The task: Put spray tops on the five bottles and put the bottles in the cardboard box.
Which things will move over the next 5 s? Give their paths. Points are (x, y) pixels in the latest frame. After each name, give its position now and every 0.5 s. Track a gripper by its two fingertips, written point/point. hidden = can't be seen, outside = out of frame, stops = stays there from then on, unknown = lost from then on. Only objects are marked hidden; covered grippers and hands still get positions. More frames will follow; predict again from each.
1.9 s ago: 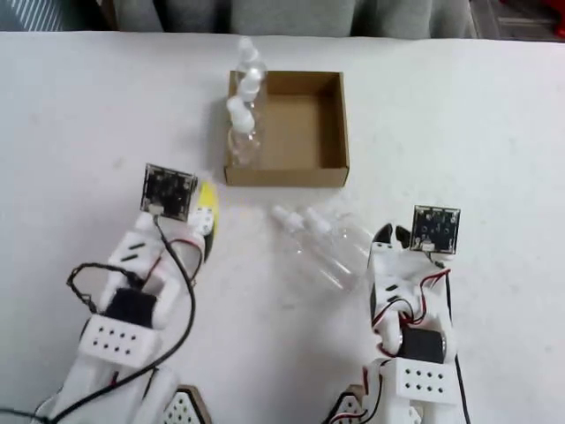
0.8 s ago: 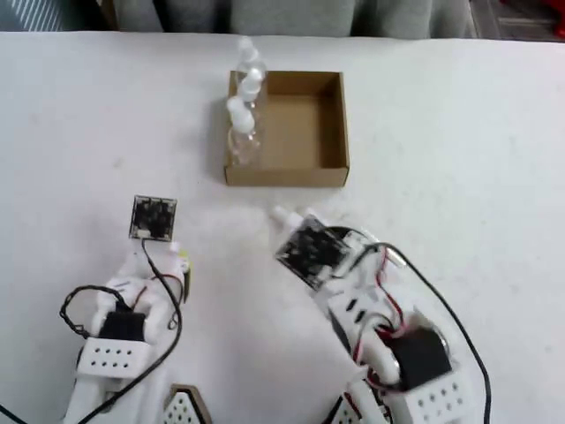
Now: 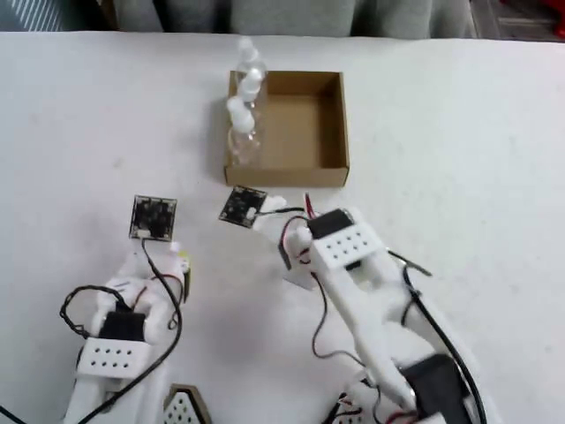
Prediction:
clear plastic bottle: (328, 256) (330, 256) (353, 263) (364, 263) (375, 263) (381, 263) (381, 263) (382, 263) (393, 241) (409, 196) (388, 174)
clear plastic bottle: hidden (369, 248) hidden hidden hidden hidden hidden hidden hidden (411, 261) hidden
left gripper: (174, 249)/(182, 250) (174, 249)/(182, 250) (174, 249)/(182, 250) (213, 239)/(224, 239) (252, 229)/(265, 228) (276, 226)/(293, 220) (279, 234)/(300, 219) (280, 238)/(302, 221) (279, 238)/(295, 231) (277, 235)/(288, 241) (268, 231)/(280, 236)
right gripper: (298, 263)/(323, 242) (307, 269)/(334, 246) (336, 261)/(364, 247) (351, 262)/(379, 251) (366, 263)/(395, 254) (374, 264)/(404, 257) (374, 264)/(403, 257) (374, 265)/(403, 258) (380, 240)/(414, 233) (387, 183)/(432, 181) (362, 152)/(411, 150)

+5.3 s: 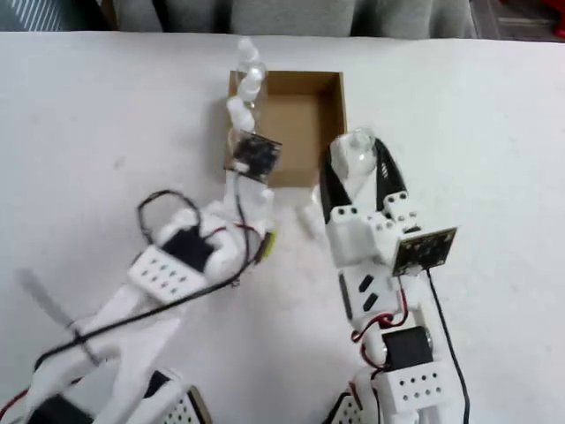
clear plastic bottle: (355, 168) (322, 190) (301, 200) (301, 201) (301, 201) (301, 201) (304, 200) (318, 193) (336, 174) (331, 144) (320, 114)
white spray top: hidden (240, 131) (256, 63) (289, 65) (296, 106) (304, 146) (309, 167) (329, 159) (351, 139) (344, 101) (328, 72)
left gripper: (260, 228)/(273, 233) (227, 125)/(260, 131) (236, 47)/(281, 55) (273, 49)/(313, 61) (283, 91)/(319, 106) (294, 133)/(326, 150) (290, 156)/(345, 198) (241, 188)/(292, 227) (204, 202)/(213, 204) (186, 217)/(195, 219) (173, 216)/(181, 217)
right gripper: (328, 147)/(377, 138) (294, 175)/(338, 163) (271, 187)/(313, 171) (270, 189)/(312, 172) (270, 189)/(312, 172) (270, 189)/(312, 172) (274, 187)/(317, 172) (293, 177)/(340, 167) (311, 152)/(362, 147) (305, 119)/(356, 110) (294, 91)/(340, 82)

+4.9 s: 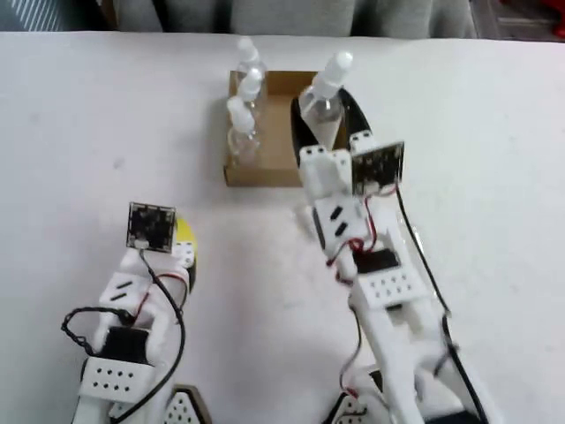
clear plastic bottle: (321, 121) (313, 87) (314, 81) (319, 83) (318, 86) (317, 89) (316, 92) (318, 95) (319, 96) (323, 98) (326, 100)
white spray top: (329, 79) (322, 41) (321, 39) (325, 42) (324, 46) (323, 51) (322, 55) (323, 60) (324, 62) (329, 65) (332, 68)
right gripper: (295, 98)/(342, 88) (292, 62)/(331, 56) (295, 58)/(330, 53) (300, 59)/(334, 54) (299, 63)/(334, 57) (299, 67)/(333, 61) (298, 71)/(333, 64) (299, 74)/(334, 68) (300, 75)/(335, 69) (303, 79)/(341, 71) (305, 83)/(344, 73)

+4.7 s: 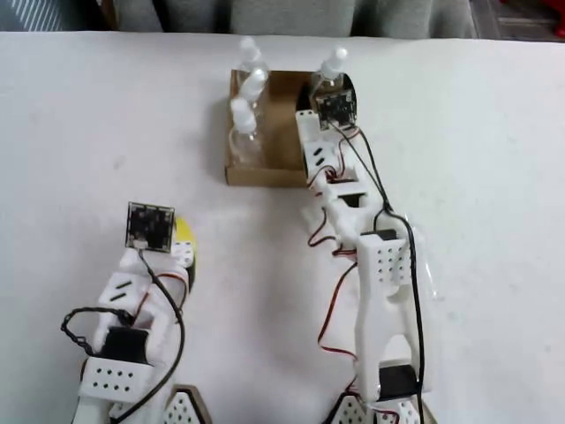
right gripper: (305, 83)/(344, 73) (305, 83)/(344, 73) (305, 84)/(364, 77) (306, 81)/(370, 79) (307, 73)/(371, 73) (308, 48)/(375, 50) (319, 27)/(394, 29) (345, 68)/(418, 72) (397, 173)/(454, 177) (423, 231)/(471, 235) (422, 244)/(469, 249)

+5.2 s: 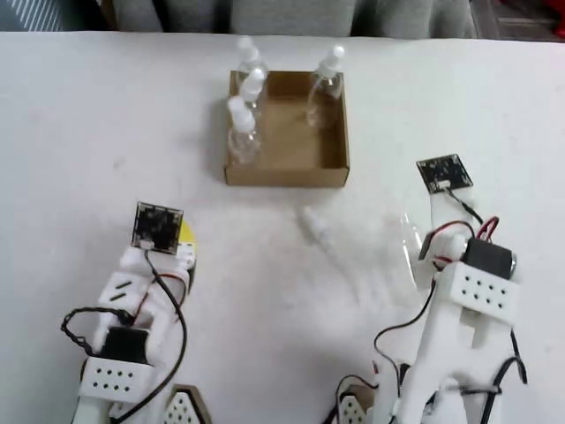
right gripper: (422, 249)/(468, 254) (417, 244)/(463, 248) (411, 238)/(459, 242) (403, 238)/(449, 240) (395, 240)/(439, 240) (390, 250)/(433, 249) (387, 255)/(429, 254) (387, 253)/(428, 252) (385, 255)/(425, 250) stops

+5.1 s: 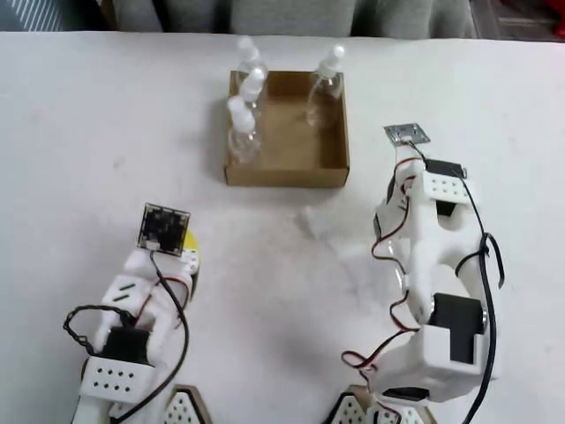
clear plastic bottle: (404, 259) (410, 230) (416, 202) (425, 190) (429, 190) (428, 194) (427, 194) (426, 195) (393, 196) (355, 205) (339, 219)
white spray top: (320, 231) (320, 231) (320, 231) (320, 231) (320, 231) (320, 231) (320, 231) (320, 231) (300, 216) (251, 146) (279, 88)
left gripper: (181, 228)/(189, 230) (179, 221)/(187, 222) (176, 214)/(184, 215) (251, 205)/(261, 208) (293, 213)/(305, 216) (307, 225)/(331, 224) (309, 230)/(335, 217) (312, 228)/(332, 222) (296, 210)/(314, 211) (238, 142)/(270, 141) (263, 68)/(302, 71)
right gripper: (387, 254)/(424, 250) (394, 219)/(433, 222) (402, 184)/(443, 195) (411, 171)/(453, 182) (413, 172)/(455, 183) (411, 177)/(452, 187) (411, 178)/(451, 188) (408, 179)/(449, 190) (373, 185)/(415, 186) (331, 198)/(372, 190) (317, 214)/(355, 203)

